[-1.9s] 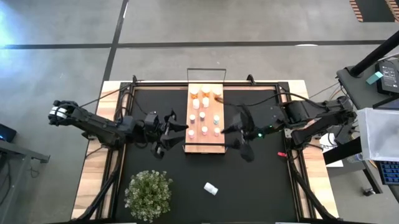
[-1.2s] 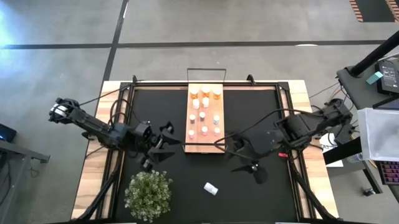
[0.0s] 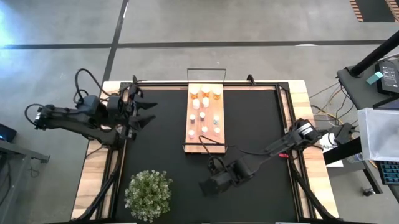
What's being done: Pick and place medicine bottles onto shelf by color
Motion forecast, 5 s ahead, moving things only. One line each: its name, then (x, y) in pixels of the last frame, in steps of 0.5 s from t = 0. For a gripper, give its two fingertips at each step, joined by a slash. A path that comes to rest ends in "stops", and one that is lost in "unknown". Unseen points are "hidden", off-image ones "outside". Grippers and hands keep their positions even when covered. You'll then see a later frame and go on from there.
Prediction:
large white medicine bottle: hidden hidden (211, 189) (211, 189) (211, 189) hidden hidden (223, 186) (221, 185) hidden hidden
robot's right gripper: (209, 186)/(215, 183) (210, 190)/(216, 182) (211, 184)/(215, 173) (204, 184)/(208, 175) (203, 194)/(207, 183) (208, 193)/(211, 183) (222, 198)/(224, 187) (213, 193)/(221, 187) (216, 193)/(225, 194) (219, 192)/(227, 188) (220, 187)/(217, 177)

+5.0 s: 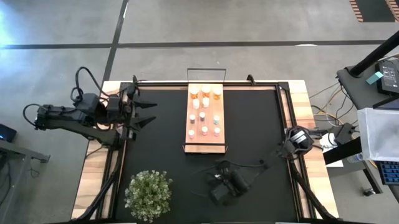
large white medicine bottle: hidden hidden hidden hidden (221, 189) hidden hidden hidden hidden (218, 173) (219, 152)
robot's left gripper: (157, 105)/(156, 116) (159, 105)/(158, 116) (157, 104)/(156, 115) (154, 103)/(153, 114) (156, 103)/(155, 114) (157, 104)/(157, 115) (157, 103)/(157, 114) (157, 103)/(157, 114) (158, 104)/(157, 115) (165, 106)/(164, 116) (182, 117)/(181, 126)
robot's right gripper: (220, 187)/(217, 177) (215, 181)/(221, 174) (213, 179)/(222, 177) (216, 179)/(224, 177) (217, 180)/(223, 174) (214, 188)/(220, 182) (217, 191)/(223, 185) (219, 192)/(225, 186) (221, 192)/(225, 188) (217, 185)/(221, 180) (211, 150)/(214, 144)

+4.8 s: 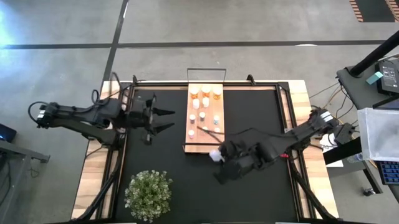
large white medicine bottle: (218, 156) (222, 145) (226, 134) (228, 120) (218, 104) (208, 103) (212, 101) (224, 96) (229, 103) (228, 105) (223, 107)
robot's left gripper: (175, 112)/(174, 122) (191, 119)/(191, 129) (202, 106)/(205, 116) (203, 108)/(205, 113) (202, 96)/(206, 108) (204, 98)/(208, 111) (201, 89)/(206, 102) (198, 85)/(204, 99) (186, 76)/(193, 91) (186, 75)/(192, 89) (185, 72)/(191, 86)
robot's right gripper: (214, 162)/(217, 157) (210, 142)/(213, 135) (218, 135)/(220, 127) (225, 122)/(228, 115) (215, 104)/(218, 98) (203, 106)/(206, 99) (213, 102)/(216, 95) (223, 99)/(225, 93) (226, 104)/(228, 98) (225, 110)/(226, 104) (221, 112)/(221, 107)

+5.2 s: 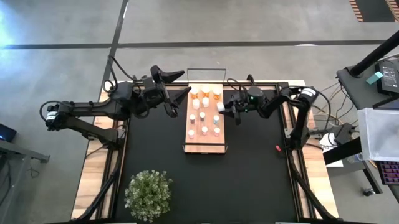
robot's left gripper: (184, 72)/(191, 86) (182, 69)/(189, 83) (172, 82)/(178, 96) (159, 100)/(163, 111) (155, 108)/(158, 117) stops

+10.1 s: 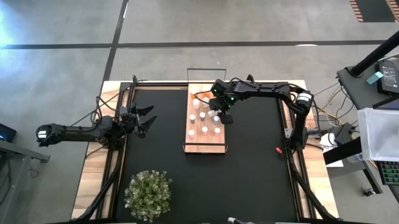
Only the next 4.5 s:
large white medicine bottle: (214, 112) (214, 112) (214, 112) (213, 113) (214, 114) (215, 111) (216, 107) (218, 104) (221, 103) (221, 106)
robot's right gripper: (215, 116)/(213, 109) (215, 115)/(213, 109) (213, 115)/(211, 108) (212, 116)/(210, 109) (213, 118)/(211, 111) (213, 117)/(212, 113) (214, 112)/(213, 107) (215, 104)/(215, 99) (220, 103)/(221, 98) (220, 107)/(221, 102)

